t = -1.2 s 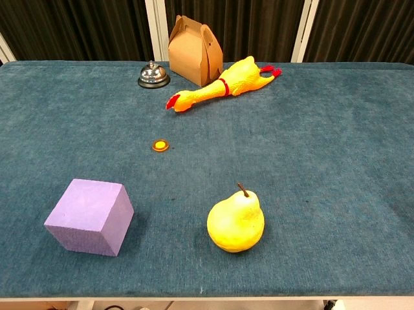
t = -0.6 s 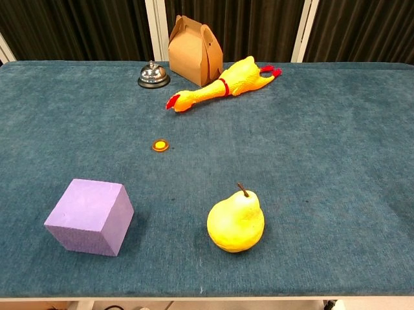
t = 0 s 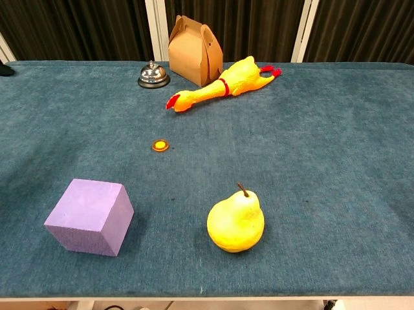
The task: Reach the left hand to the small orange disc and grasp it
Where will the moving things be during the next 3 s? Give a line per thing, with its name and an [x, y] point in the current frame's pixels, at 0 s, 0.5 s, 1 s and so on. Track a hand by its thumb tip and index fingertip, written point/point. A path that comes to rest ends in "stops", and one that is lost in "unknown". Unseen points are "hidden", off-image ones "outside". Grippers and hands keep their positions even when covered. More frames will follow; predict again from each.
left robot hand: [0, 149]/[14, 72] [86, 157]/[115, 99] [127, 157]/[152, 118] [141, 157]/[162, 128] [154, 157]/[171, 134] [153, 156]/[167, 138] [155, 156]/[163, 142]

